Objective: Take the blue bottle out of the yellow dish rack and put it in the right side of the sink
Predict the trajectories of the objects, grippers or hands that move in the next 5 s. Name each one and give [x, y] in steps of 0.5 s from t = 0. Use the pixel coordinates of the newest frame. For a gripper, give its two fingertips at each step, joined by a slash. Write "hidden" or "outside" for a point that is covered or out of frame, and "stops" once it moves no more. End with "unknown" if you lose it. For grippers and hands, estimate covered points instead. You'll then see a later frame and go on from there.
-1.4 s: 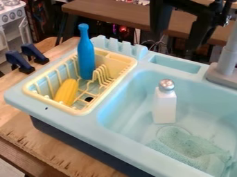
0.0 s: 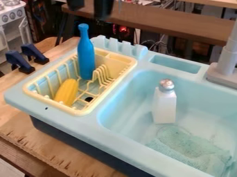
blue bottle: [86, 56] [86, 56] [86, 56] [86, 56] [86, 56] [86, 56] [86, 56] [87, 49] [116, 38] [172, 57] [228, 75]
black robot gripper: [77, 10]/[101, 21] [65, 10]/[88, 19] [54, 16]/[76, 25] [58, 22]/[78, 29] [66, 30]/[84, 37] [71, 37]/[89, 45] [75, 37]/[86, 43] [81, 32]/[87, 35] [111, 16]/[117, 19] [167, 33]/[175, 37] [223, 50]/[234, 55]

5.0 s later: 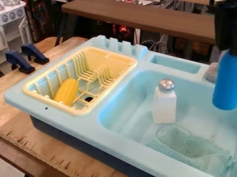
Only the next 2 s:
blue bottle: [228, 75] [222, 99] [221, 107] [220, 112] [220, 116]
black robot gripper: [223, 50]/[234, 55] [218, 76]/[229, 83] [217, 78]/[231, 87] [217, 74]/[234, 87] [217, 70]/[236, 86]

